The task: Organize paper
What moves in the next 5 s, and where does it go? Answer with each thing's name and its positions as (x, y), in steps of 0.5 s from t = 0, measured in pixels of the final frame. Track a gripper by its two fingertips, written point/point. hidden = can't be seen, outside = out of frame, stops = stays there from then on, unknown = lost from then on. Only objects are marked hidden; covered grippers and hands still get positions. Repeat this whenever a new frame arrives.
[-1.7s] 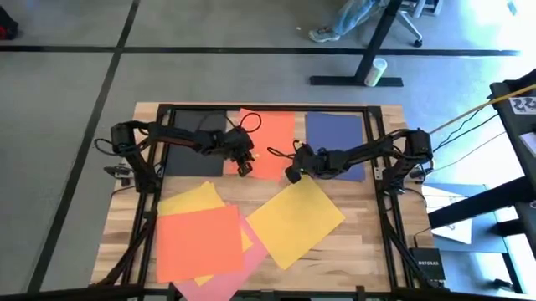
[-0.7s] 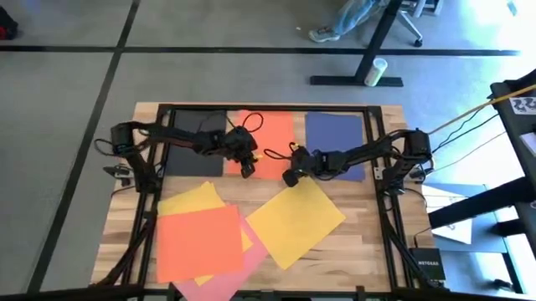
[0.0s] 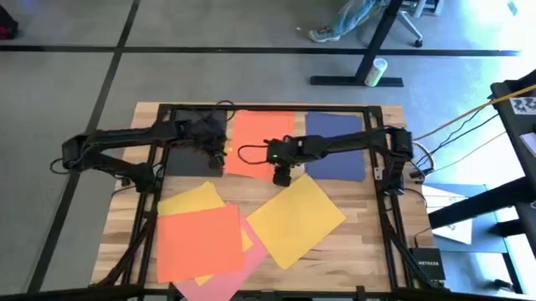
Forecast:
left gripper: (225, 155)/(227, 150) (222, 164)/(223, 160) (214, 162)/(216, 157) (209, 162)/(211, 157) (209, 165)/(210, 160) (209, 166)/(210, 161) (210, 165)/(212, 160) (220, 162)/(222, 157) (233, 159)/(235, 155) (242, 156)/(244, 152) (246, 154)/(248, 150)
right gripper: (273, 157)/(284, 140) (262, 163)/(275, 152) (248, 164)/(262, 153) (245, 163)/(260, 152) (246, 157)/(267, 147) (246, 157)/(271, 147) (253, 151)/(280, 140) (262, 149)/(282, 139) (272, 148)/(281, 140) (278, 149)/(280, 142) (277, 151)/(279, 145)

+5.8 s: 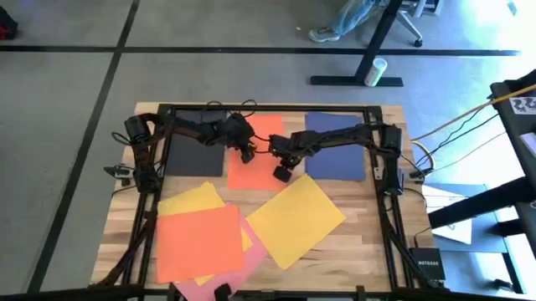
yellow paper sheet: (296, 221) (296, 221) (296, 221) (296, 221) (296, 221) (297, 221) (297, 219) (299, 220) (330, 222) (343, 223) (340, 223)
left gripper: (253, 151)/(255, 147) (251, 145)/(252, 141) (250, 146)/(252, 142) (250, 147)/(251, 143) (253, 145)/(255, 140) (260, 145)/(262, 140) (248, 150)/(250, 146) (237, 180)/(239, 176) (240, 216)/(243, 212) (243, 232)/(245, 229) (243, 237)/(245, 233)
right gripper: (276, 155)/(278, 150) (275, 155)/(275, 144) (277, 155)/(276, 140) (281, 156)/(281, 140) (285, 168)/(287, 153) (284, 168)/(286, 152) (280, 182)/(283, 167) (287, 209)/(290, 202) (321, 225)/(325, 223) (335, 233)/(339, 231) (331, 236)/(335, 235)

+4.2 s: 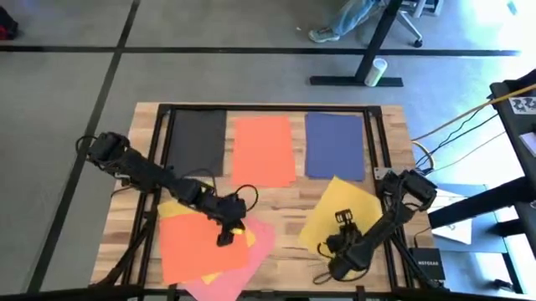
orange paper sheet: (204, 242) (204, 242) (204, 242) (204, 242) (204, 242) (204, 242) (204, 242) (204, 242) (204, 242) (205, 241) (211, 234)
yellow paper sheet: (345, 223) (342, 223) (338, 223) (335, 222) (337, 235) (344, 240) (348, 238) stops
left gripper: (243, 230)/(245, 227) (243, 234)/(245, 231) (243, 238)/(245, 235) (243, 242)/(245, 239) (242, 242)/(244, 238) (242, 241)/(244, 238) (238, 239)/(240, 235) (206, 246)/(208, 235) (204, 262)/(206, 252) (210, 276)/(211, 269) (209, 272)/(210, 266)
right gripper: (338, 231)/(342, 229) (334, 234)/(338, 233) (330, 237)/(334, 236) (326, 241)/(330, 240) (329, 249)/(333, 249) (339, 256)/(343, 256) (337, 256)/(346, 257) (277, 246)/(289, 240) (253, 246)/(263, 238) (243, 248)/(251, 240) (246, 245)/(252, 240)

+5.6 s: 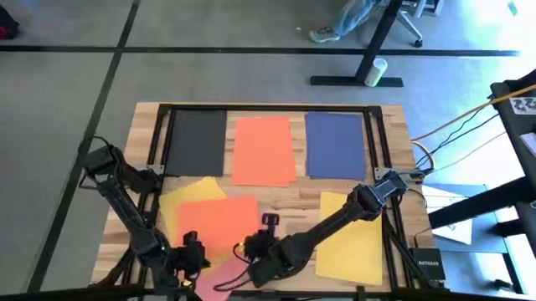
orange paper sheet: (218, 226) (227, 196) (232, 159) (249, 128) (258, 114) (256, 124) (254, 134) (253, 143) (253, 150) (253, 158) (254, 162)
left gripper: (209, 267)/(209, 263) (206, 252)/(207, 247) (199, 231)/(198, 222) (188, 204)/(186, 194) (182, 187)/(179, 176) (183, 186)/(179, 176) (184, 185)/(180, 175) (183, 187)/(178, 177) (181, 194)/(174, 182) (179, 199)/(171, 187) (178, 199)/(170, 184)
right gripper: (249, 242)/(253, 239) (249, 198)/(253, 195) (249, 153)/(253, 151) (254, 129)/(258, 127) (256, 121)/(261, 118) (255, 137)/(259, 135) (253, 153)/(257, 151) (256, 168)/(261, 166) (267, 181)/(272, 180) (270, 190)/(275, 190) (262, 193)/(275, 192)

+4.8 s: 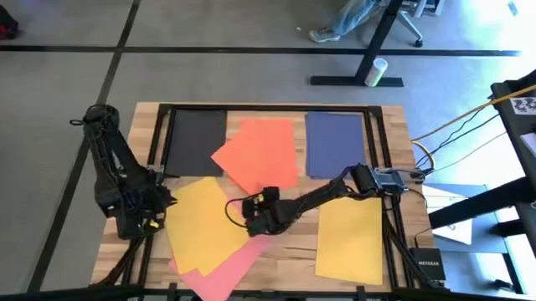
left gripper: (178, 201)/(169, 189) (179, 196)/(172, 177) (198, 190)/(191, 176) (215, 180)/(209, 170) (227, 156)/(222, 145) (232, 141)/(230, 130) (230, 142)/(230, 132) (231, 143)/(231, 135) (230, 139)/(230, 134) (232, 138)/(232, 134) (234, 137)/(235, 133)
right gripper: (265, 192)/(270, 191) (256, 194)/(284, 193) (246, 167)/(272, 158) (240, 144)/(264, 129) (248, 138)/(267, 126) (256, 131)/(271, 121) (260, 128)/(275, 116) stops

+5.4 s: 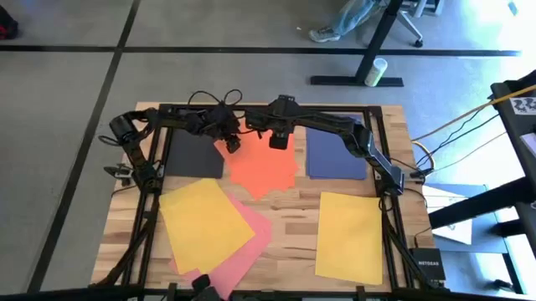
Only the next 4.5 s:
orange paper sheet: (255, 158) (255, 154) (255, 150) (255, 145) (256, 143) (259, 145) (261, 147) stops
left gripper: (236, 137)/(237, 133) (236, 131)/(236, 127) (239, 125)/(240, 121) (248, 119)/(250, 115) (256, 117)/(257, 113) (261, 119)/(262, 115) (261, 122)/(262, 117) (253, 126)/(254, 120) (245, 130)/(246, 122) (242, 131)/(243, 124)
right gripper: (260, 129)/(275, 117) (260, 129)/(274, 118) (267, 139)/(283, 127) (285, 162)/(307, 150) (296, 176)/(321, 165) (296, 177)/(320, 167) (293, 173)/(315, 164) (285, 163)/(301, 153) (280, 151)/(290, 140) (282, 135)/(286, 123)

